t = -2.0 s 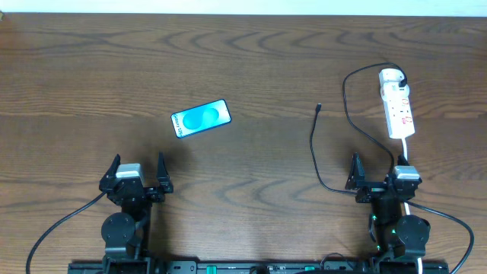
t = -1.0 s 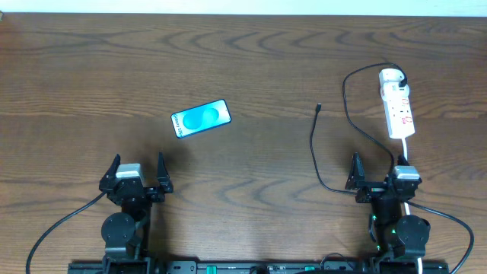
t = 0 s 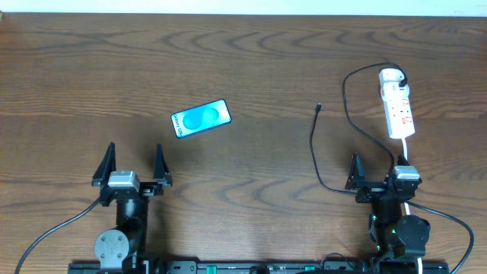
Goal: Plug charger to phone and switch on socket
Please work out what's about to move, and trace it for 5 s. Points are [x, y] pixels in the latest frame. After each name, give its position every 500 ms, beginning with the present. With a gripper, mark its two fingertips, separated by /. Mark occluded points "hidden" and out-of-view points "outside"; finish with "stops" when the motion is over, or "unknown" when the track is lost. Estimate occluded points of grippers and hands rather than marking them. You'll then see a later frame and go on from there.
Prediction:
robot's left gripper: [112, 144]/[157, 146] [93, 108]/[143, 109] [132, 69]/[175, 72] [155, 77]/[196, 92] [173, 61]/[203, 86] [189, 89]/[209, 111] [193, 97]/[210, 120] [198, 103]/[210, 127] [202, 107]/[213, 133] stops

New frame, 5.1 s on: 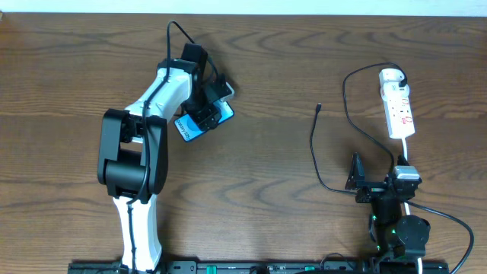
blue-screen smartphone: [204, 119] [206, 115] [208, 112] [206, 113] [203, 116] [203, 116] [205, 116] [208, 117] [207, 121] [211, 129] [231, 130]
robot's left gripper: [204, 109]/[216, 127] [201, 110]/[223, 113] [200, 111]/[223, 112] [196, 111]/[226, 113] [186, 116]/[217, 123] [189, 115]/[219, 124] [196, 112]/[225, 124] [200, 112]/[224, 121] [198, 117]/[220, 124] [206, 131]/[228, 134] [228, 132]/[249, 127]

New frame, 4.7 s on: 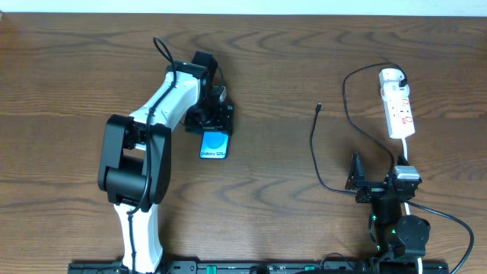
blue-screen smartphone: [216, 131] [240, 129] [260, 124] [268, 118] [269, 117] [269, 117] [269, 116] [269, 116] [269, 115] [268, 114] hidden
robot's left gripper: [209, 132]/[232, 134] [234, 134]/[254, 125] [255, 133]/[270, 116] [264, 127]/[275, 104] stops
robot's right gripper: [356, 155]/[397, 156] [356, 155]/[397, 156] [356, 155]/[397, 156] [356, 155]/[397, 156] [356, 155]/[397, 156] [356, 155]/[397, 156] [354, 154]/[386, 157] [349, 154]/[379, 158] [347, 114]/[373, 116] [294, 103]/[324, 110] [255, 123]/[283, 127]

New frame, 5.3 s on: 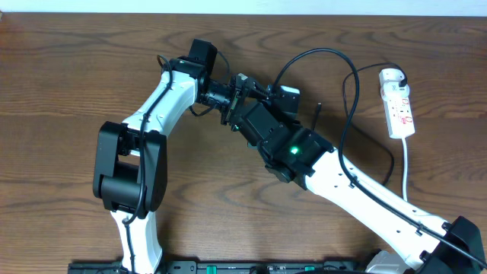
blue-screen smartphone: hidden hidden hidden hidden [289, 107] [291, 103] [280, 112] [267, 118] [265, 116] [263, 113] [261, 113]
robot's left gripper: [265, 123]/[276, 101] [265, 123]/[276, 101] [266, 123]/[276, 101] [227, 84]/[228, 54] [150, 141]/[182, 130] [194, 141]/[206, 116] [239, 115]/[243, 90] [255, 117]/[256, 93] [258, 108]/[259, 94] [265, 108]/[265, 100] [266, 105]/[266, 104]
robot's right gripper: [260, 120]/[281, 124] [262, 119]/[272, 122] [267, 121]/[267, 121] [348, 96]/[348, 96] [293, 118]/[293, 118] [297, 109]/[297, 109] [281, 120]/[281, 120] [270, 125]/[270, 125] [270, 121]/[270, 121] [268, 119]/[268, 119] [266, 119]/[265, 121]

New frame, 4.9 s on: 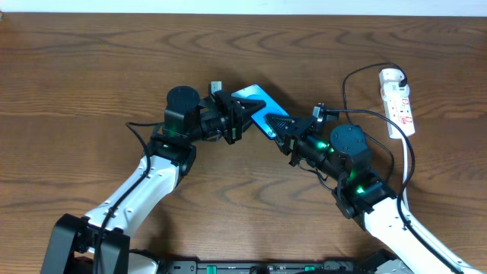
blue-screen smartphone: [261, 112] [258, 118] [229, 123] [246, 124] [253, 125] [254, 127] [254, 127] [255, 121] [258, 111] stops
black charger cable: [358, 129] [358, 129] [358, 129] [358, 129] [358, 129] [358, 129] [357, 130] [353, 136] [345, 145] [338, 149] [338, 148]
robot's left gripper: [265, 105]/[266, 103] [261, 112]/[262, 111] [225, 117]/[226, 116] [245, 119]/[245, 118] [255, 122]/[255, 121] [255, 122]/[255, 121] [255, 121]/[255, 120] [256, 113]/[256, 112] [258, 106]/[259, 106] [263, 104]/[263, 103] [263, 104]/[263, 103]
robot's right gripper: [266, 118]/[266, 120] [261, 124]/[262, 135] [265, 142]/[278, 155] [305, 139]/[323, 152] [314, 116]/[327, 124] [309, 116]/[319, 121] [317, 123]/[317, 123] [309, 113]/[309, 113] [297, 183]/[297, 183] [277, 173]/[277, 173] [276, 169]/[276, 169]

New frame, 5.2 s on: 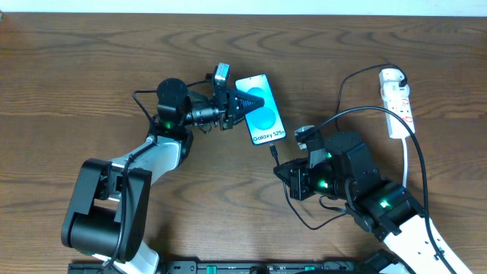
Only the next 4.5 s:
blue-screen smartphone: [261, 110] [260, 110] [260, 109] [259, 108] [259, 108] [261, 111] [264, 111] [267, 111] [267, 106] [265, 98]
robot's left gripper: [263, 104]/[263, 103] [263, 104]/[263, 103] [263, 104]/[263, 103] [263, 102]/[263, 102] [262, 102]/[262, 102] [264, 107]/[264, 106] [266, 104]/[266, 103] [274, 119]/[274, 119] [274, 115]/[274, 116] [272, 102]/[272, 102]
robot's right gripper: [275, 170]/[275, 170] [275, 170]/[275, 170] [275, 168]/[275, 168] [273, 166]/[273, 166] [278, 162]/[278, 162] [277, 158]/[277, 158] [268, 148]/[268, 148] [290, 127]/[310, 117] [292, 134]/[313, 126] [270, 157]/[291, 149]

